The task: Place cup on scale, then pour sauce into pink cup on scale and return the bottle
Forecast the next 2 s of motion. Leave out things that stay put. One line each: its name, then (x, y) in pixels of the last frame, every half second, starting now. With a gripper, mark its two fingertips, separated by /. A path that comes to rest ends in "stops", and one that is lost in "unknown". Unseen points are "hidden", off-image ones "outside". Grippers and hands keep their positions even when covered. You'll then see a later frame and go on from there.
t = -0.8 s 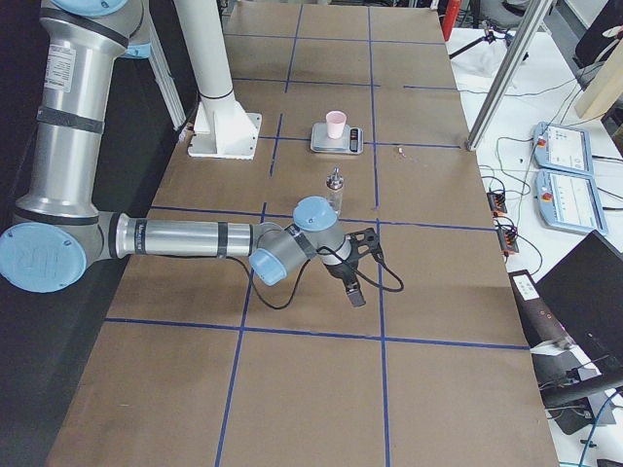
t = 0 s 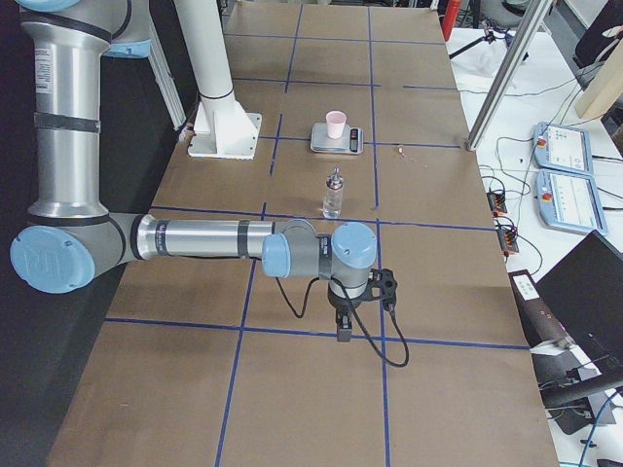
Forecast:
robot's right gripper: (342, 301)/(343, 334) (326, 304)/(325, 338) (332, 302)/(332, 337) stops

